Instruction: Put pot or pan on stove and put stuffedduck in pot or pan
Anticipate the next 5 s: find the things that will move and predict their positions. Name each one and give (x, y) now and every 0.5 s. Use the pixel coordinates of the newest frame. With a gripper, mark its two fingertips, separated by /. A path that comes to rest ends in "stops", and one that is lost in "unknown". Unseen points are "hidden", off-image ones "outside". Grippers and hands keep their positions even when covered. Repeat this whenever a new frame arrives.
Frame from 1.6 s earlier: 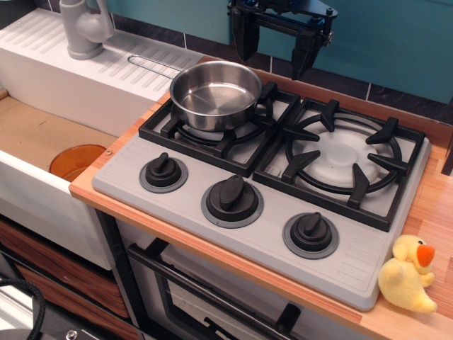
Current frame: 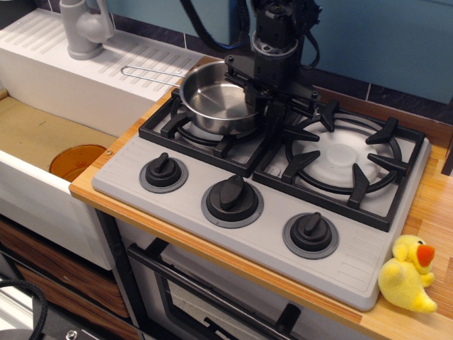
small steel saucepan: (223, 98) (239, 107) (287, 96) (330, 113) (350, 135) (350, 141) stops
black robot gripper: (254, 116)/(269, 123) (272, 128)/(286, 135) (323, 119)/(337, 127) (367, 137)/(381, 145) (376, 148)/(401, 163) (353, 132)/(408, 158) (350, 121)/(412, 154) (356, 133)/(420, 167) (371, 180)/(442, 215) (374, 224)/(443, 261) (369, 249)/(436, 285)

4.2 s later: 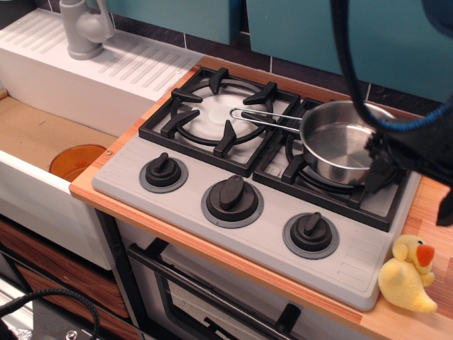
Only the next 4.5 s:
yellow stuffed duck: (407, 276) (407, 276) (409, 279) (409, 279) (405, 240) (381, 133) (333, 73) (336, 129) (336, 131) (336, 132)
black robot gripper: (369, 192)/(440, 225) (374, 239)/(442, 276) (366, 256)/(432, 291) (376, 270)/(424, 293) (377, 232)/(420, 251) (356, 131)/(397, 145) (312, 74)/(346, 86) (306, 91)/(364, 107) (287, 73)/(346, 90) (259, 67)/(314, 84)

